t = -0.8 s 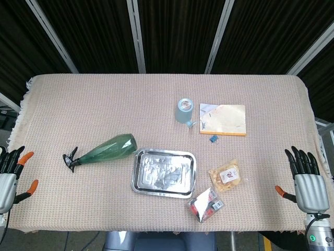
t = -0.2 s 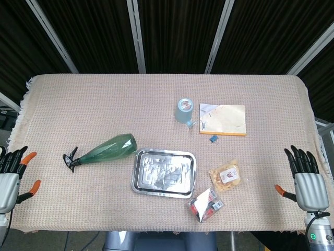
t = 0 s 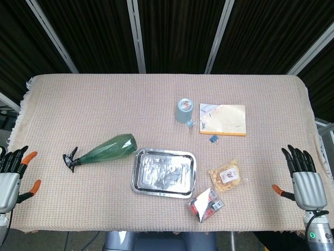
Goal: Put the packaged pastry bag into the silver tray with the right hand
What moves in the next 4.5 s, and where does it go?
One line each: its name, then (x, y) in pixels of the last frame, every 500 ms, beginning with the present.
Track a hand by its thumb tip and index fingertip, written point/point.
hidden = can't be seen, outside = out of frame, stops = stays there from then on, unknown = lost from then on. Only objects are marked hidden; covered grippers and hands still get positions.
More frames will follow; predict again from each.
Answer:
packaged pastry bag: (226, 176) (226, 176) (226, 176) (226, 176) (227, 177) (230, 176) (217, 170) (192, 168) (174, 171) (171, 171)
right robot hand: (273, 185)/(282, 149) (262, 181)/(267, 143) (239, 186)/(231, 152) (223, 189)/(208, 159) (226, 190)/(210, 164) (230, 186)/(221, 166) (216, 178)/(211, 161) (192, 176)/(186, 159) (181, 173)/(170, 150) (188, 166)/(172, 135)

